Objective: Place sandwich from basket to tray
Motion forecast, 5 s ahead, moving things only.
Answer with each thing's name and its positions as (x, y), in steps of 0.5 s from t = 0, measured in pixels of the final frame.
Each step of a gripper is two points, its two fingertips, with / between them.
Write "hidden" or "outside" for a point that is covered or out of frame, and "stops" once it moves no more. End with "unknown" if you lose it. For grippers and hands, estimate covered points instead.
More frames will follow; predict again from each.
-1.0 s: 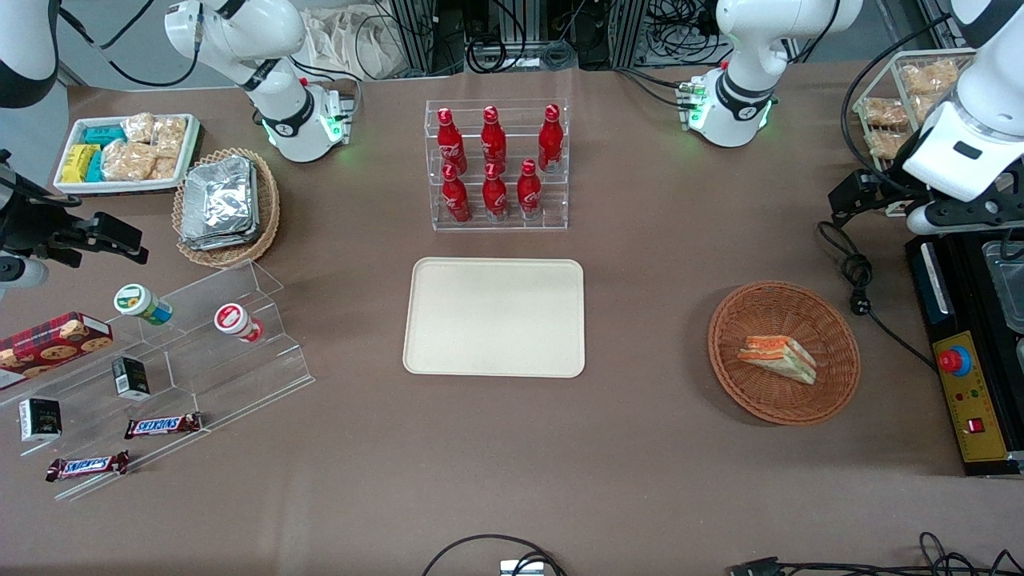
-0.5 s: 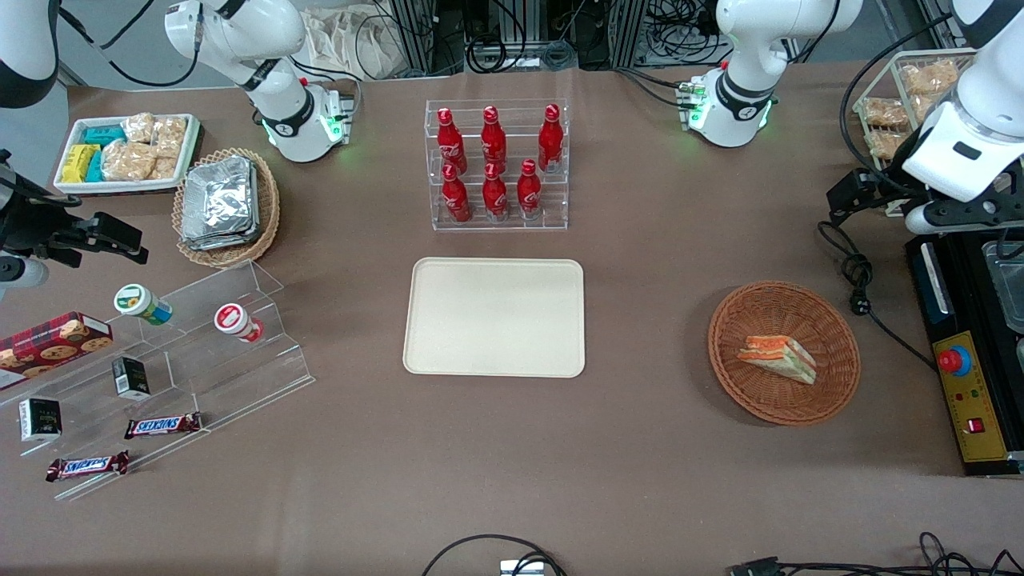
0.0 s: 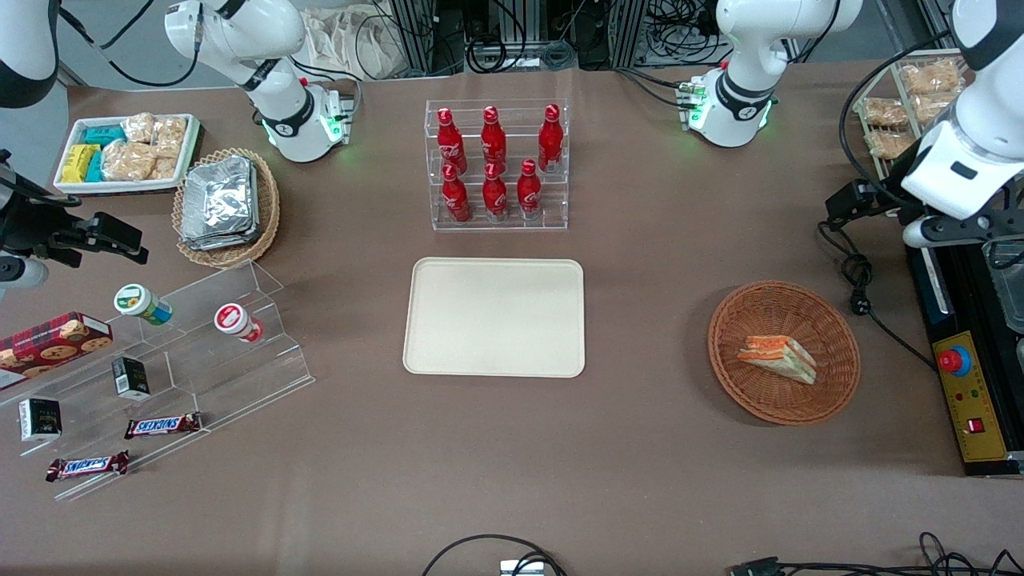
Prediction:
wrapped triangular sandwich: (778, 357) (778, 357) (778, 357) (778, 357) (775, 348) (770, 332) (764, 315) (704, 300) (604, 308) (561, 329) (554, 330)
gripper: (833, 226)/(896, 219) (822, 275)/(872, 252) (807, 342)/(824, 299) (786, 365)/(798, 323) (779, 372)/(788, 333) (781, 363)/(783, 350) (785, 331)/(788, 323) (694, 271)/(703, 268) (586, 279)/(594, 278) (552, 307)/(559, 307) (543, 314)/(556, 314)

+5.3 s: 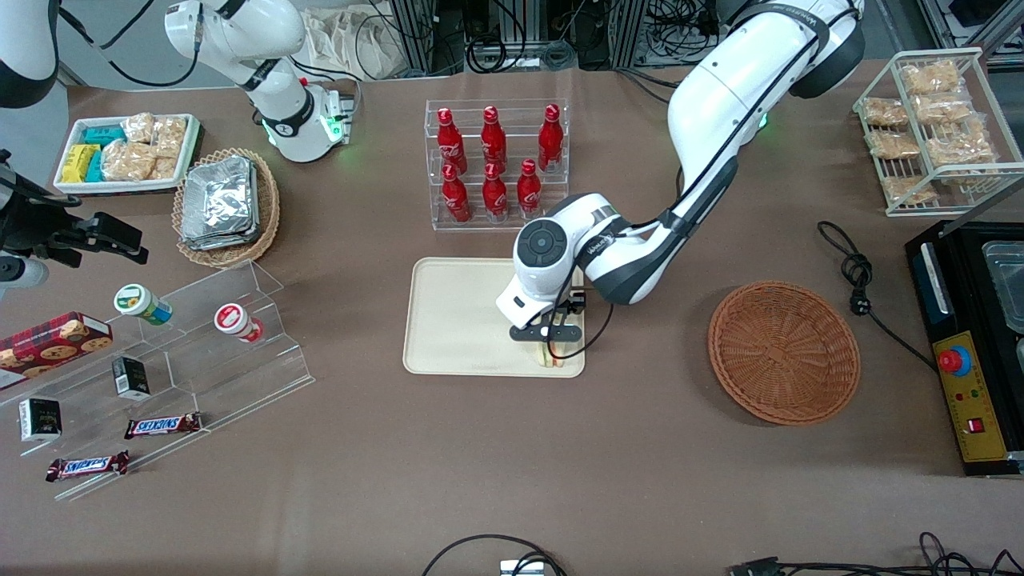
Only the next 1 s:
gripper: (534, 314)/(563, 314) (537, 321)/(583, 315) (678, 325)/(735, 317)

